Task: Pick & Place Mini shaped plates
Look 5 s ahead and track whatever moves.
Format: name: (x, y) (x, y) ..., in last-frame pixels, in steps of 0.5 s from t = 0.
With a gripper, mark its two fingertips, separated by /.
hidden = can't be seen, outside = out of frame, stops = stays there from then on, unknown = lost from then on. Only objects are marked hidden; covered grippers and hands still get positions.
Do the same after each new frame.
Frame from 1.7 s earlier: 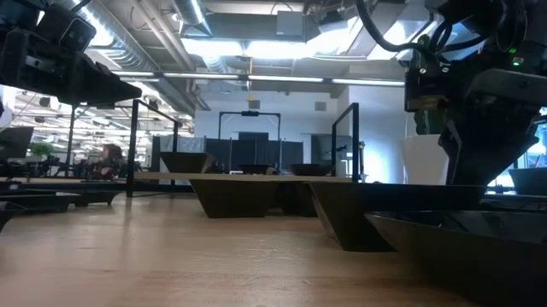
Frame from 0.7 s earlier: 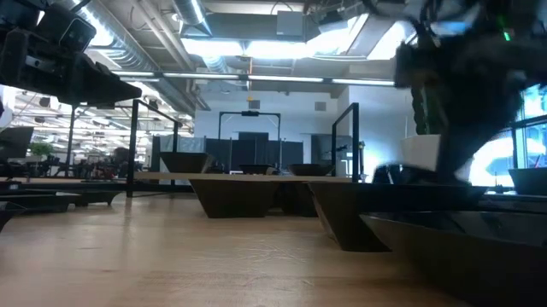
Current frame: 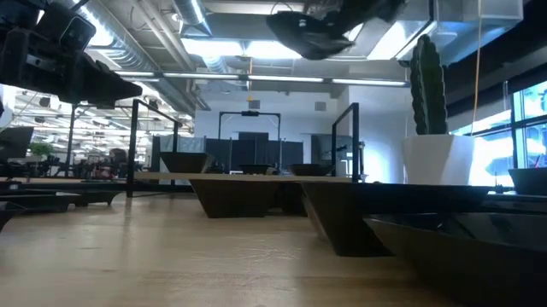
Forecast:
black oval mini dish: (309, 36) (293, 74) (277, 113) (282, 132) (298, 139) (307, 146) (307, 155) (306, 163) stops
robot's right gripper: (327, 31)/(327, 31) (304, 90)/(304, 90) (289, 120)/(289, 120) (291, 99)/(291, 99) (310, 137)/(310, 137) (320, 130)/(320, 130) (324, 144)/(325, 143) (318, 140)/(325, 138) (315, 142)/(321, 140) (250, 70)/(254, 71) outside

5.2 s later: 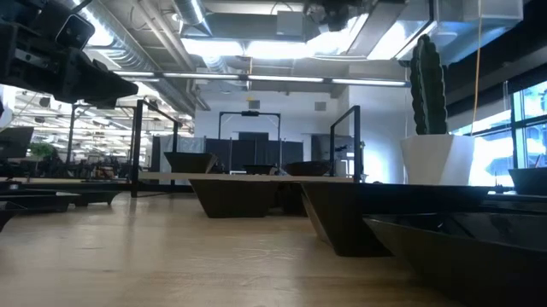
robot's left gripper: (137, 91)/(137, 90) (137, 92)/(137, 92) (137, 92)/(137, 92) (137, 92)/(137, 92) (137, 92)/(137, 92) (151, 54)/(151, 53) (243, 59)/(243, 59) (300, 119)/(300, 120) (312, 142)/(309, 149) (305, 147)/(303, 152) (305, 168)/(301, 175)
robot's right gripper: outside (335, 17)/(335, 17) (330, 47)/(330, 47) (315, 72)/(315, 72) (312, 91)/(312, 91) (330, 10)/(330, 11) outside outside outside outside outside

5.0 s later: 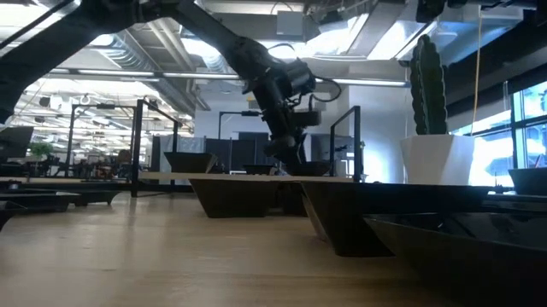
robot's left gripper: (305, 168)/(301, 175) (306, 169)/(302, 174) (301, 172)/(301, 172) (303, 175)/(303, 176) (298, 179)/(298, 179) (291, 181)/(291, 181) (298, 164)/(292, 166) (295, 124)/(287, 128) (242, 62)/(238, 60) (254, 132)/(251, 132) (252, 163)/(244, 167)

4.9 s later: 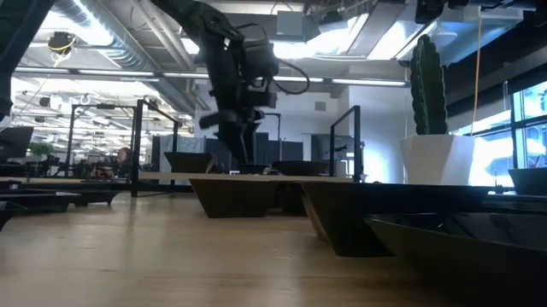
robot's left gripper: (252, 160)/(245, 164) (253, 164)/(246, 169) (255, 170)/(248, 175) (249, 172)/(248, 173) (244, 170)/(244, 170) (241, 171)/(241, 171) (243, 170)/(241, 173) (231, 108)/(228, 109) outside outside (149, 27)/(149, 27)

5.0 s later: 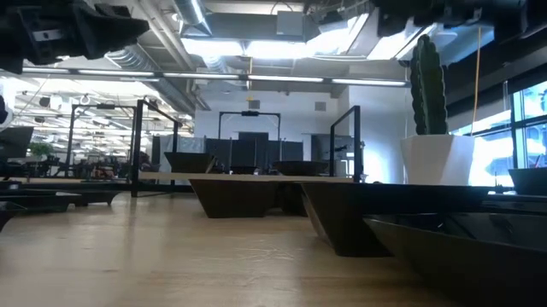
robot's left gripper: (149, 27)/(149, 27) (149, 12)/(149, 12) outside (148, 31)/(148, 31) (148, 34)/(147, 34) (148, 38)/(148, 38) (147, 49)/(147, 48) stops
robot's right gripper: outside outside outside (358, 3)/(357, 4) (352, 14)/(351, 15) (347, 33)/(346, 34) (296, 55)/(295, 56) (239, 86)/(233, 94) (242, 120)/(232, 123) (238, 133)/(226, 131) (226, 164)/(218, 156)

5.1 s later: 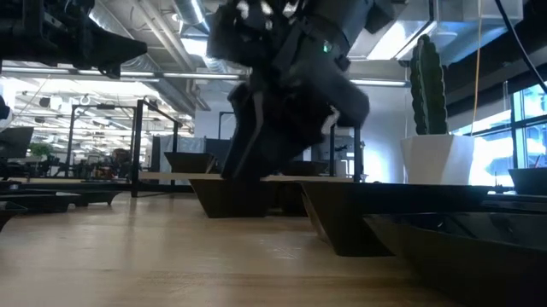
black square mini bowl: (235, 198) (229, 195) (223, 191) (215, 167) (197, 93) (192, 33) (209, 69) (201, 121) (196, 134) (192, 132) (190, 141)
robot's right gripper: (225, 174)/(217, 165) (220, 193)/(213, 182) (208, 177)/(206, 174) (194, 141)/(194, 141) (182, 80)/(182, 80) outside (197, 32)/(197, 32) (186, 97)/(186, 97) (181, 109)/(181, 109) (178, 113)/(178, 113) (179, 124)/(179, 124)

